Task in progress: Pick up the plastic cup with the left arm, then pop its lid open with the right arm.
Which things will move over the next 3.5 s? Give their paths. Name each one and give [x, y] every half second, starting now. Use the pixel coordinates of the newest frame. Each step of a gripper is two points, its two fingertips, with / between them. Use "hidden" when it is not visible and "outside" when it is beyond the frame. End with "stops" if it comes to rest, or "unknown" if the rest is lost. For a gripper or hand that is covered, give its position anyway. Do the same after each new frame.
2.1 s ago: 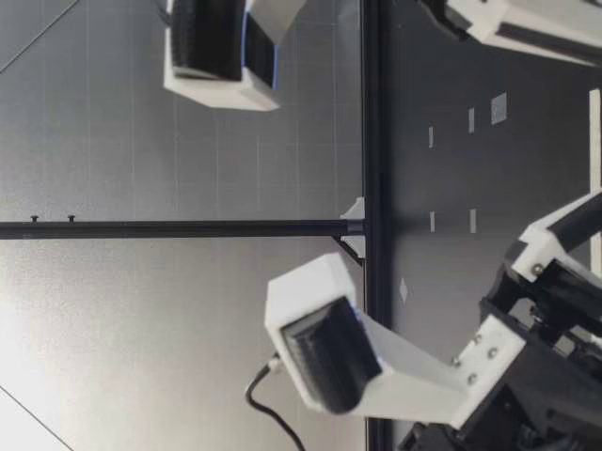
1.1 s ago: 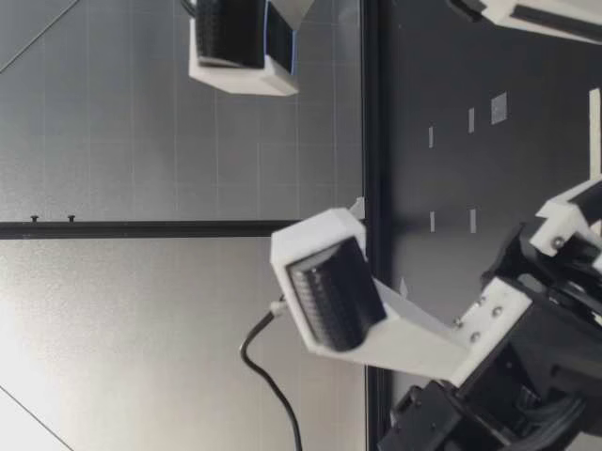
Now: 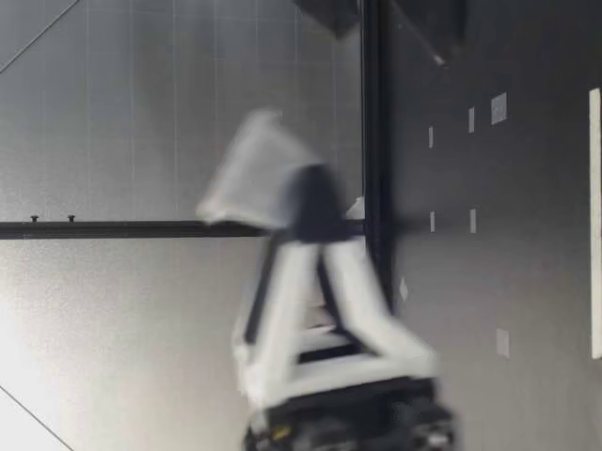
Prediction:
translucent plastic cup with lid: [263, 176] [266, 177] [269, 178] [254, 182] [171, 202] [122, 215] stops
left gripper: [314, 167]/[299, 179] [316, 167]/[300, 178] [318, 167]/[302, 177] [302, 170]/[289, 180] [212, 188]/[220, 196] [160, 200]/[181, 207] stops
right gripper: [442, 62]/[342, 36] [304, 65]/[242, 48] [165, 69]/[142, 61] [62, 73]/[69, 73] [98, 82]/[105, 81] [124, 87]/[129, 86] [131, 88]/[137, 86] [138, 88]/[143, 86]

